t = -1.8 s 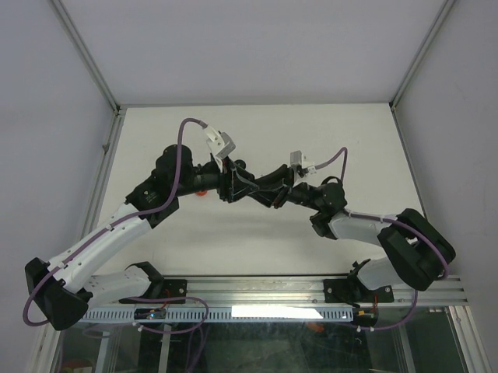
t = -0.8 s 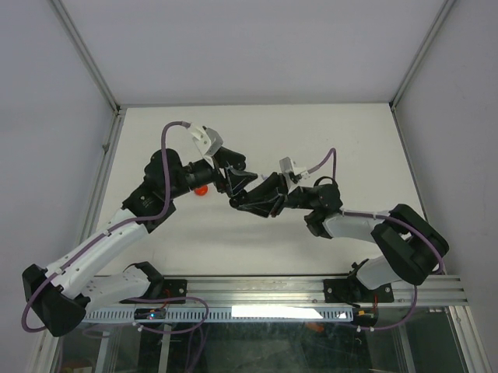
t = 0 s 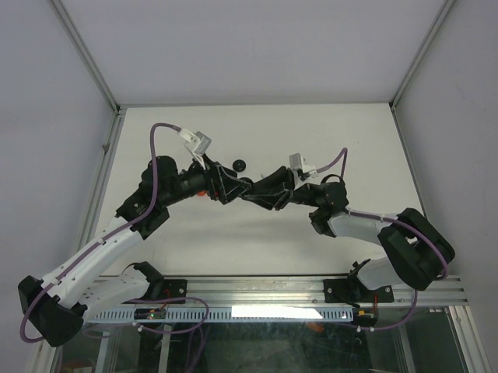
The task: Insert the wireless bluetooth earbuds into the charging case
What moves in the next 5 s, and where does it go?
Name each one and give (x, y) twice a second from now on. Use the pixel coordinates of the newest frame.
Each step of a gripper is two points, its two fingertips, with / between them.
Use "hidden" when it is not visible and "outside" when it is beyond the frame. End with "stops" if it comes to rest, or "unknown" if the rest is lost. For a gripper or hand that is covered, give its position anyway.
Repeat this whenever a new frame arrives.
black round charging case: (246, 184) (246, 187) (249, 194) (249, 194) (245, 189) (247, 188) stops
red round charging case: (201, 189) hidden (201, 189) (201, 189) (201, 189) hidden hidden (207, 189) hidden hidden (240, 184)
robot's left gripper: (237, 174)/(250, 184) (246, 181)/(254, 193) (228, 171)/(244, 180) (190, 174)/(217, 171) (186, 187)/(212, 181) (186, 196)/(212, 191) (190, 192)/(211, 189) (197, 192)/(210, 190) (212, 176)/(225, 181) (224, 172)/(230, 186) (237, 176)/(238, 192)
robot's right gripper: (242, 193)/(242, 187) (244, 192)/(244, 187) (246, 199)/(248, 195) (245, 193)/(249, 192) (241, 189)/(245, 189) (247, 193)/(262, 192) (258, 190)/(274, 186) (261, 190)/(278, 185) (265, 183)/(282, 174) (263, 182)/(281, 169) (251, 187)/(264, 174)

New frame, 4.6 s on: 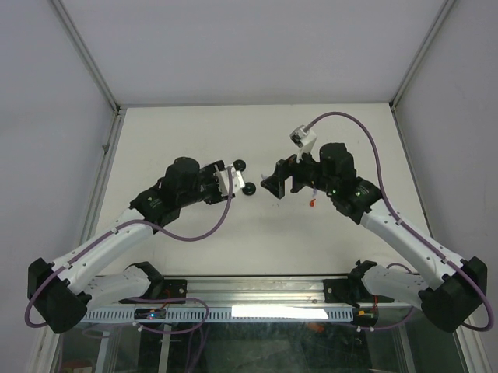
red round charging case: hidden (240, 184) (248, 186) (251, 186) (255, 177) (258, 171) (259, 168) (260, 166) (258, 168) (254, 172) (255, 185)
robot's left gripper: (226, 172)/(231, 187) (239, 177)/(240, 193) (250, 182)/(249, 197) (251, 179)/(249, 199) (236, 167)/(253, 196) (236, 165)/(258, 179) (248, 164)/(255, 172) (256, 166)/(258, 172) (256, 169)/(257, 170) (250, 174)/(251, 177) (250, 185)/(251, 188)
robot's right gripper: (262, 183)/(280, 169) (250, 189)/(262, 177) (246, 192)/(252, 186) (248, 189)/(250, 187) (257, 179)/(259, 177) (261, 173)/(263, 170) (262, 165)/(264, 162) (262, 165)/(263, 162) (259, 168)/(260, 165) (253, 177)/(256, 164) (256, 189)/(257, 176)

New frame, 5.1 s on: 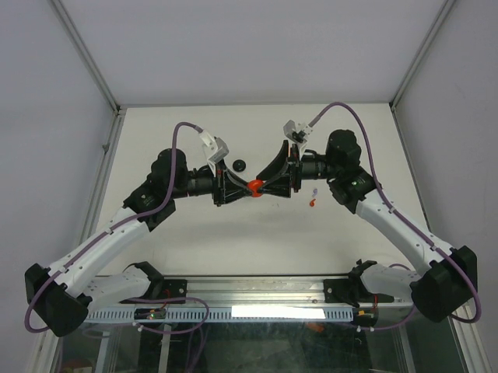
red round charging case: (256, 188) (256, 189) (253, 188) (249, 185) (248, 184) (247, 184) (247, 184) (243, 189) (243, 195) (243, 198) (238, 198)
robot's left gripper: (251, 188)/(253, 191) (252, 191)/(253, 194) (247, 189)/(252, 202) (251, 183)/(254, 193) (252, 182)/(255, 191) (252, 185)/(254, 191) (253, 186)/(254, 191) (247, 192)/(249, 198) (246, 200)/(247, 207) (246, 204)/(248, 210) (237, 202)/(240, 208)
robot's right gripper: (256, 189)/(256, 178) (254, 191)/(253, 187) (253, 186)/(253, 182) (247, 185)/(247, 181) (247, 183)/(247, 179) (247, 182)/(247, 178) (246, 184)/(246, 180) (246, 191)/(245, 184) (248, 189)/(249, 182) (251, 188)/(257, 174) (283, 188)/(301, 183)

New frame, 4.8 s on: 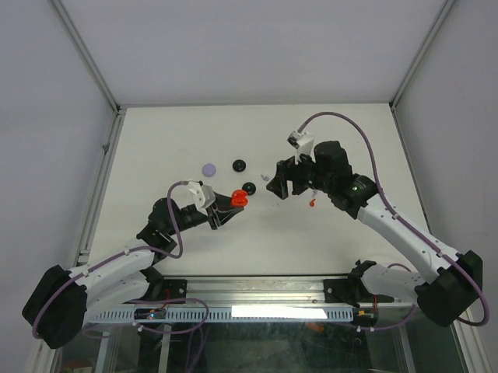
red earbud: hidden hidden hidden hidden (299, 193) hidden hidden hidden (280, 193) stops
robot's right gripper: (268, 186)/(283, 176) (296, 195)/(312, 194) (287, 184)/(298, 184) (286, 188)/(296, 187) (290, 190)/(302, 189) (289, 196)/(302, 195) (271, 194)/(282, 193) (272, 187)/(280, 183) (277, 194)/(283, 191) (276, 193)/(282, 190) (276, 192)/(279, 191)

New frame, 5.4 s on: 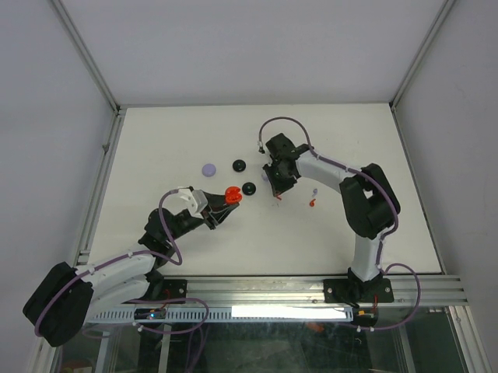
red round charging case: (233, 195) (233, 193) (233, 190) (233, 188) (233, 185) (233, 184) (233, 184) (232, 183) (234, 186) (236, 188) (238, 192)
red earbud: (278, 197) (266, 180) hidden hidden hidden hidden hidden hidden hidden hidden hidden
robot's left gripper: (235, 197)/(238, 202) (233, 195)/(237, 200) (238, 186)/(241, 191) (241, 185)/(244, 191) (240, 185)/(243, 191) (240, 185)/(243, 191) (240, 185)/(242, 191) (238, 184)/(241, 190) (239, 189)/(242, 195) (240, 189)/(243, 195) (242, 192)/(244, 198)
robot's right gripper: (275, 194)/(278, 193) (263, 166)/(266, 165) (250, 170)/(251, 168) (234, 181)/(235, 178) (231, 182)/(232, 180) (231, 182)/(232, 180) (231, 182)/(233, 179) (231, 185)/(235, 178) (232, 183)/(237, 176) (237, 190)/(243, 184) (237, 192)/(240, 189)

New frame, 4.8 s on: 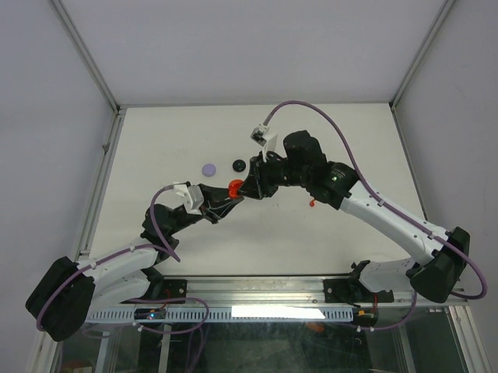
red round charging case: (237, 189) (240, 198) (244, 206) (245, 207) (241, 201) (234, 196) stops
robot's left gripper: (240, 190)/(243, 196) (245, 196)/(247, 203) (250, 209)/(250, 216) (252, 209)/(252, 216) (242, 200)/(244, 206) (237, 197)/(239, 202) stops
robot's right gripper: (237, 192)/(241, 189) (238, 196)/(240, 194) (239, 210)/(239, 204) (238, 211)/(238, 202) (251, 188)/(257, 178) (291, 196)/(302, 194) (307, 200)/(316, 200) (309, 202)/(315, 202) (292, 209)/(295, 209) (277, 216)/(285, 212) (289, 208)/(298, 205)

